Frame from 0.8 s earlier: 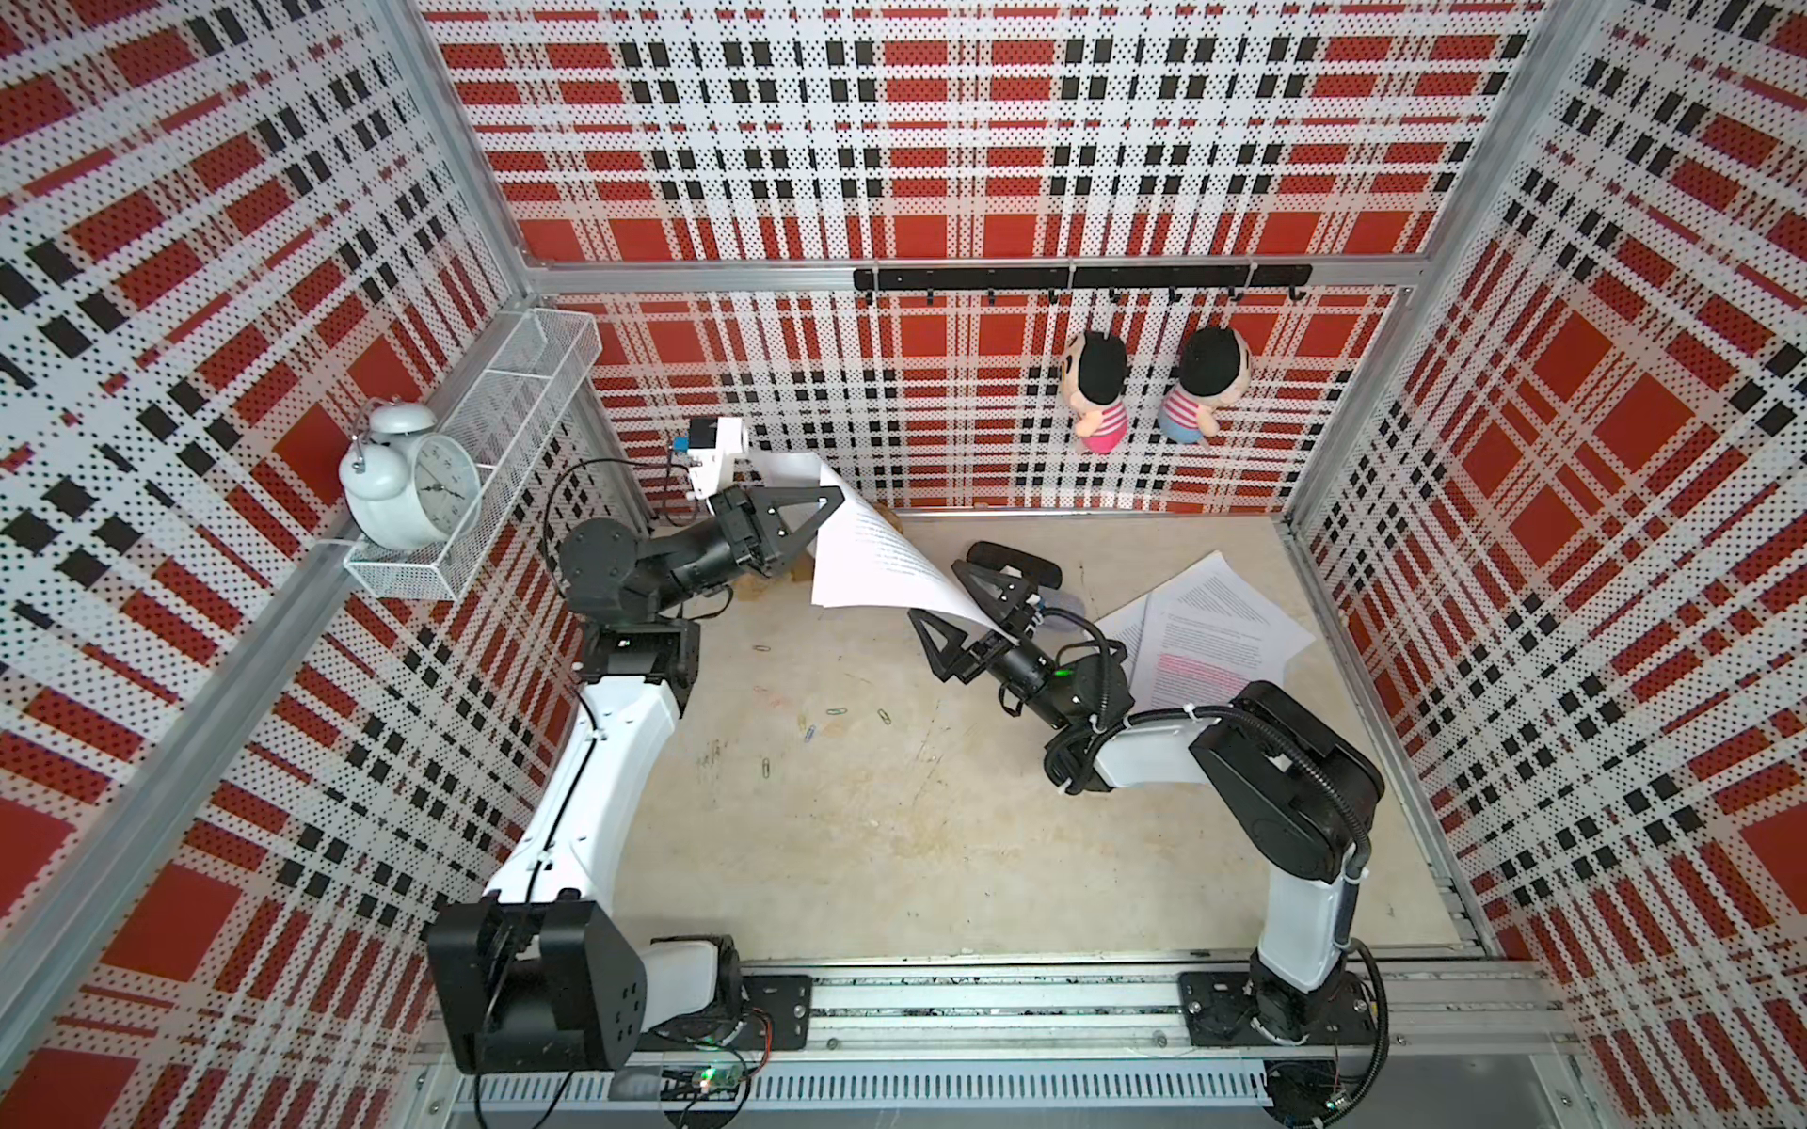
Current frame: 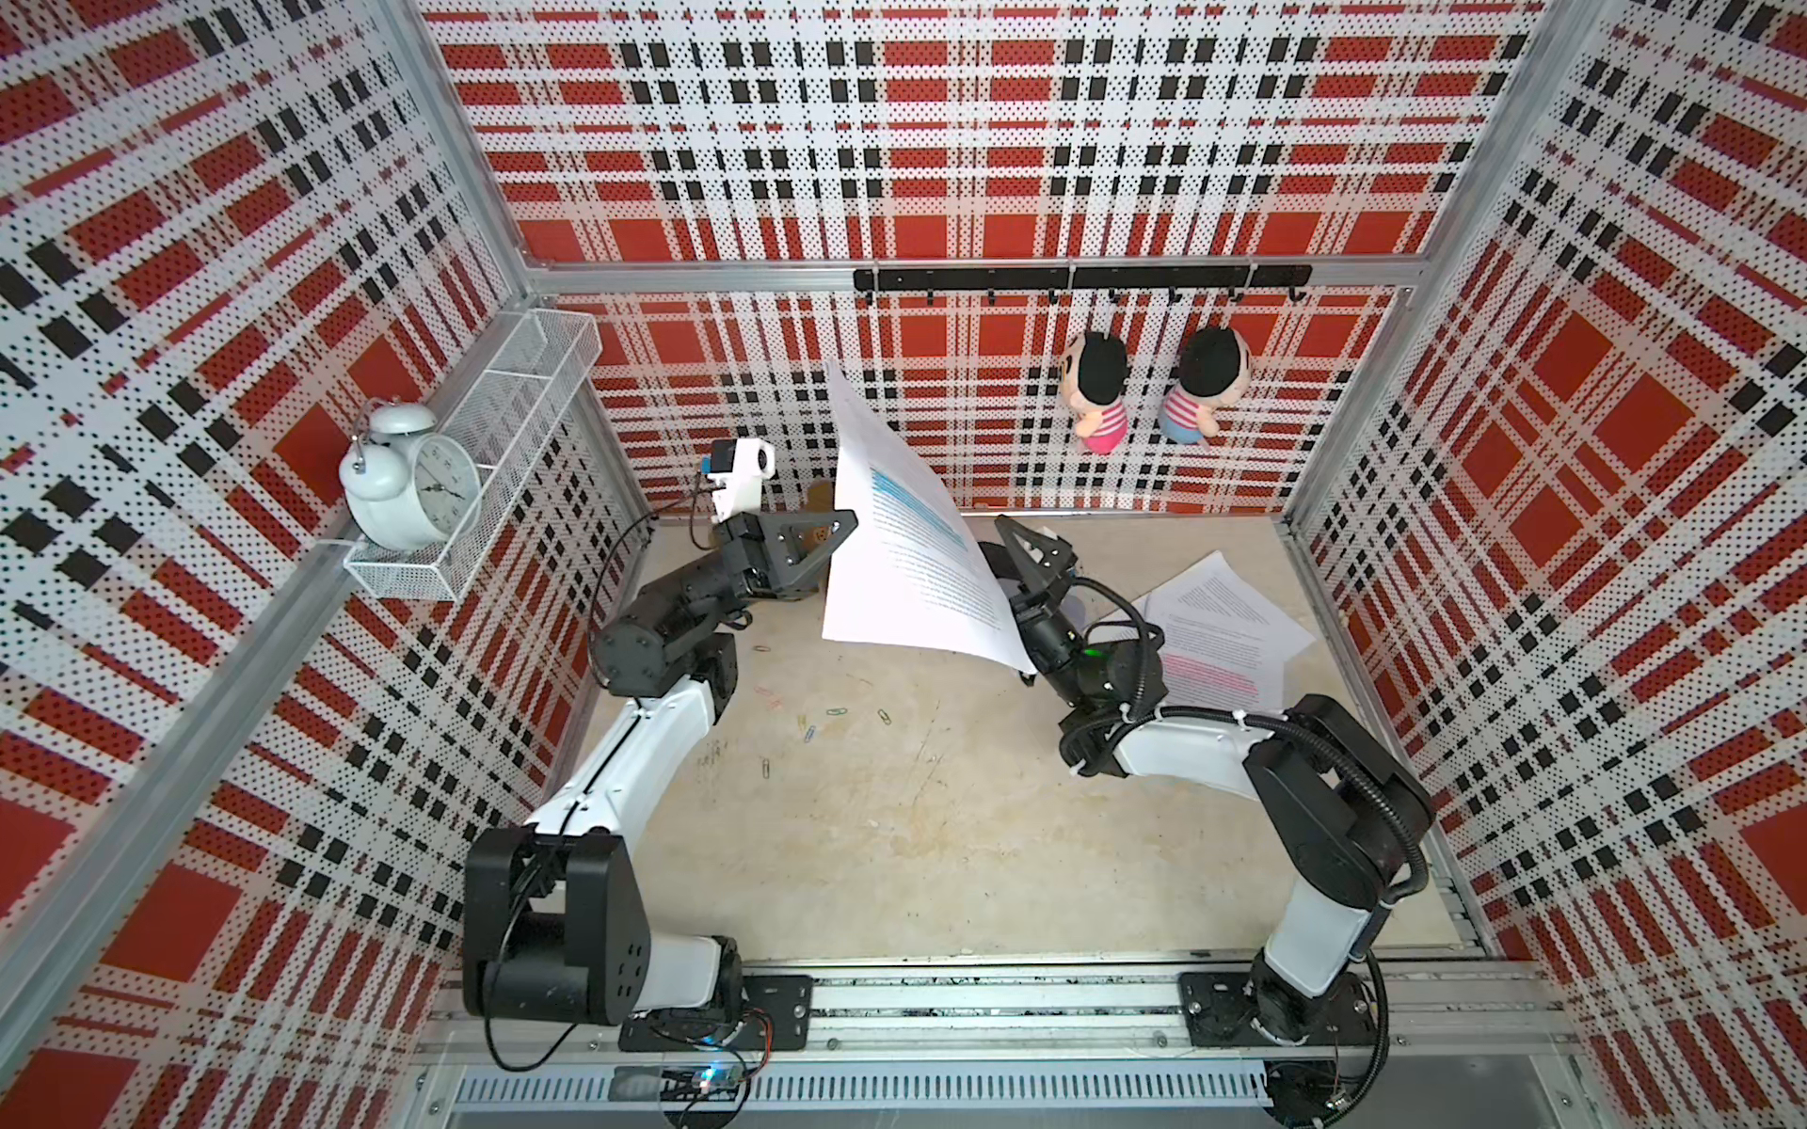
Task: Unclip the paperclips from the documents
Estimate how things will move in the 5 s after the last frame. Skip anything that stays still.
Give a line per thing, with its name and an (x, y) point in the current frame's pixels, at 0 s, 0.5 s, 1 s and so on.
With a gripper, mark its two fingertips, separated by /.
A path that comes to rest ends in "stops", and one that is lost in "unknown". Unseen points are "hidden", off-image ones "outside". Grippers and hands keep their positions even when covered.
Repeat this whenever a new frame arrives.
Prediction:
document with blue highlighting: (909, 548) (937, 598) (952, 610) (966, 587) (1025, 604) (983, 692) (970, 758) (977, 775) stops
robot's left gripper: (857, 520)/(857, 519) (852, 558)/(852, 558) (852, 584)/(852, 583) (853, 603)/(851, 601) (854, 627)/(854, 626) (829, 679)/(829, 678) (745, 779)/(761, 762) (707, 766)/(759, 715) (661, 733)/(721, 683) (678, 753)/(744, 726) (677, 673)/(747, 659)
robot's right gripper: (998, 519)/(937, 559) (1016, 512)/(965, 545) (1011, 523)/(987, 538) (1024, 534)/(1022, 535) (1034, 546)/(1032, 547) (979, 612)/(979, 614) (949, 703)/(950, 704) (994, 709)/(1013, 721) (1128, 616)/(1185, 637) (1183, 706)/(1257, 719) (1186, 664)/(1259, 672)

